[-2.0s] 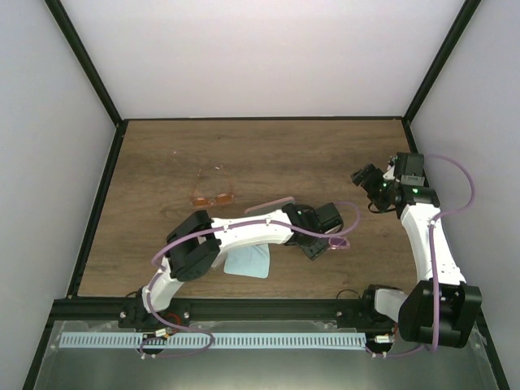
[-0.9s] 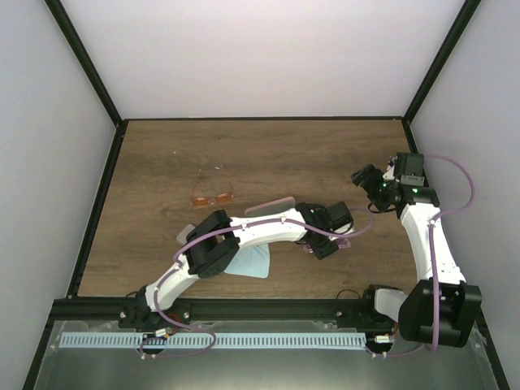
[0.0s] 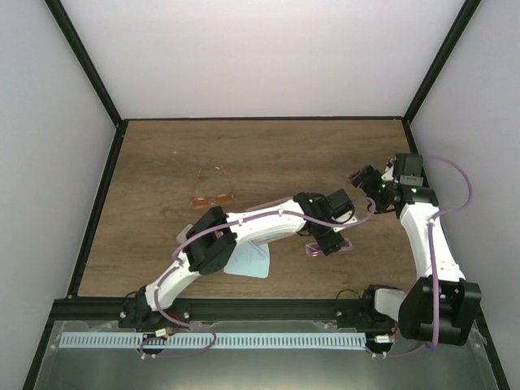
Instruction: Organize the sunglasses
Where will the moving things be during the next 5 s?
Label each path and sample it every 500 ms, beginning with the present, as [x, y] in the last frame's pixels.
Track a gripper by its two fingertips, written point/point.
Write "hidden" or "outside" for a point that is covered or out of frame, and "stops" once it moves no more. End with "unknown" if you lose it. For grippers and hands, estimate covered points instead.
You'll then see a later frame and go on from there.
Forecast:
purple sunglasses: [329, 247] [329, 247] [328, 246] [327, 245] [319, 242] [310, 237] hidden hidden hidden hidden hidden
left gripper: [329, 253]/[327, 242] [329, 254]/[327, 244] [329, 253]/[326, 244] [328, 250]/[324, 242] [320, 248]/[316, 240] [312, 244]/[308, 236] [295, 245]/[291, 237] [285, 244]/[281, 236] [277, 235]/[274, 227] stops
right gripper: [349, 178]/[354, 186] [349, 178]/[353, 186] [347, 179]/[353, 187] [346, 183]/[352, 191] [346, 184]/[351, 191] [345, 184]/[351, 192] [344, 187]/[350, 195] [342, 191]/[349, 199] stops

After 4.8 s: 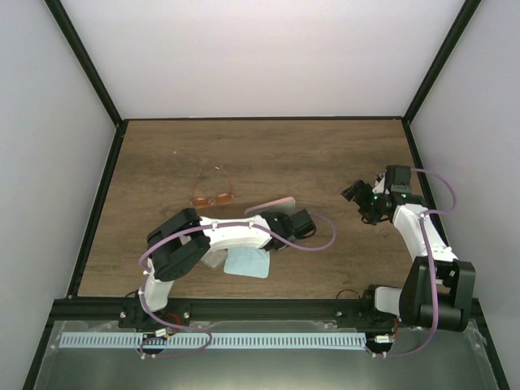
left gripper: [276, 233]/[273, 225] [276, 234]/[272, 224] [275, 235]/[271, 224] [283, 226]/[279, 216] [286, 210]/[282, 202] [280, 203]/[276, 198] [275, 197]/[271, 194] [273, 198]/[268, 195] [274, 203]/[270, 201] [276, 207]/[272, 206] [276, 210]/[272, 208]
right gripper: [341, 193]/[348, 201] [341, 193]/[347, 201] [340, 194]/[347, 202] [330, 203]/[338, 208] [316, 216]/[322, 220] [305, 228]/[312, 232] [295, 239]/[301, 243] [289, 241]/[294, 245] [285, 236]/[291, 239] stops

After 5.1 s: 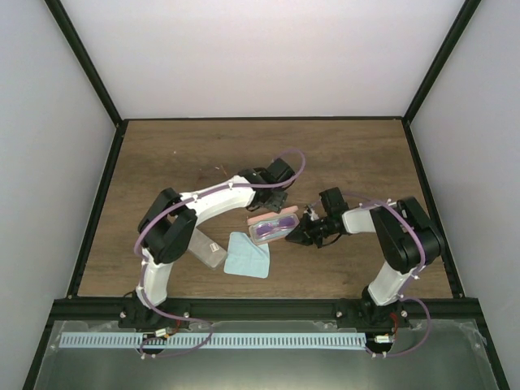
pink glasses case: [274, 225] [272, 227] [272, 227] [273, 230] [274, 232] [274, 232] [274, 232] [281, 231] [292, 230] [304, 230] [312, 229]
left gripper: [276, 211]/[272, 210] [275, 215]/[270, 214] [275, 217]/[271, 215] [281, 225]/[276, 223] [285, 209]/[278, 206] [281, 232]/[273, 221] [279, 245]/[270, 226] [286, 243]/[276, 223] [283, 232]/[278, 211] [275, 218]/[278, 197] [236, 200]/[239, 180]
right gripper: [285, 237]/[291, 241] [292, 240]/[297, 243] [294, 238]/[299, 241] [298, 234]/[303, 237] [300, 215]/[306, 219] [329, 183]/[334, 189] [333, 185]/[338, 191] [333, 187]/[339, 193] [325, 185]/[331, 191] [314, 183]/[321, 189] [277, 193]/[281, 188]

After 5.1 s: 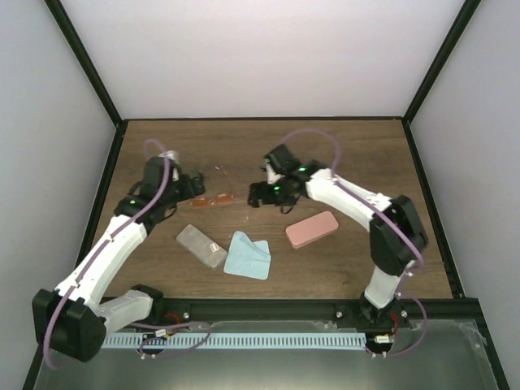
grey glasses case with green lining: [201, 246] [201, 246] [201, 246] [201, 245] [201, 243] [201, 242] [217, 225] [231, 207] [230, 202] [230, 197] [231, 197]
left gripper: [204, 193]/[201, 173] [184, 206]/[168, 193] [182, 206]/[164, 194] [183, 207]/[165, 196] [184, 209]/[166, 197] [184, 210]/[167, 198] [195, 200]/[175, 192] [206, 191]/[183, 185] [215, 191]/[193, 184] [222, 192]/[201, 184] [223, 193]/[202, 185]
right gripper: [249, 203]/[250, 188] [205, 259]/[208, 241] [200, 258]/[210, 242] [200, 256]/[211, 241] [199, 254]/[211, 239] [199, 252]/[211, 237] [214, 236]/[228, 222] [228, 220]/[244, 207] [227, 215]/[244, 201] [227, 210]/[243, 197] [229, 209]/[244, 197]

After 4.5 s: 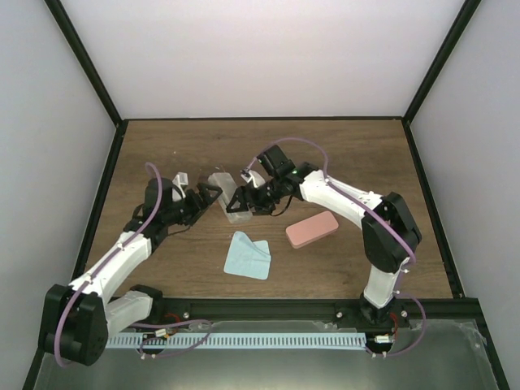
grey glasses case with green lining: [230, 197] [231, 197] [233, 201] [235, 202] [240, 189] [256, 196] [268, 206] stops
left gripper: [222, 192]/[201, 184] [223, 193]/[202, 185] [224, 196]/[204, 188] [224, 203]/[204, 194] [223, 211]/[205, 201] [225, 208]/[205, 197] [226, 208]/[207, 197] [226, 210]/[207, 199] [226, 213]/[208, 201] stops
right gripper: [227, 210]/[243, 197] [229, 210]/[244, 197] [231, 209]/[246, 199] [235, 207]/[248, 201] [241, 195]/[253, 191] [253, 205]/[268, 196] [262, 219]/[279, 210] [263, 219]/[279, 210] [261, 215]/[278, 208] stops

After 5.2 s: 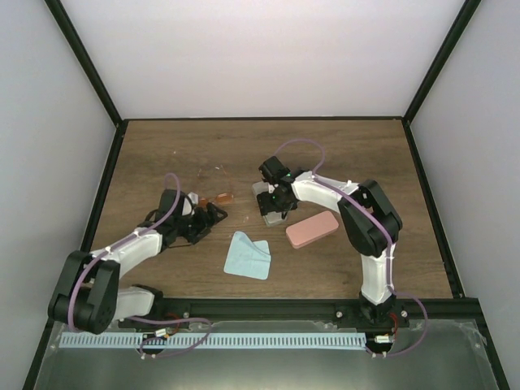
grey glasses case with green lining: [269, 204] [259, 195] [262, 193] [264, 192] [263, 194] [265, 195] [265, 199] [263, 205] [261, 211] stops
left gripper: [227, 214]/[210, 203] [249, 193]/[232, 182] [251, 189]/[233, 178] [252, 185]/[233, 175] [251, 189]/[232, 178] [251, 192]/[232, 182] [250, 195]/[232, 185] [249, 200]/[232, 188] [248, 204]/[232, 192] [248, 209]/[233, 195] [249, 212]/[235, 197]
right gripper: [262, 212]/[279, 206] [251, 202]/[267, 194] [253, 199]/[268, 193] [256, 197]/[269, 191] [256, 198]/[269, 192] [259, 196]/[271, 192] [260, 197]/[271, 193] [258, 202]/[270, 199] [257, 208]/[269, 205] [259, 203]/[271, 202] [265, 191]/[275, 195]

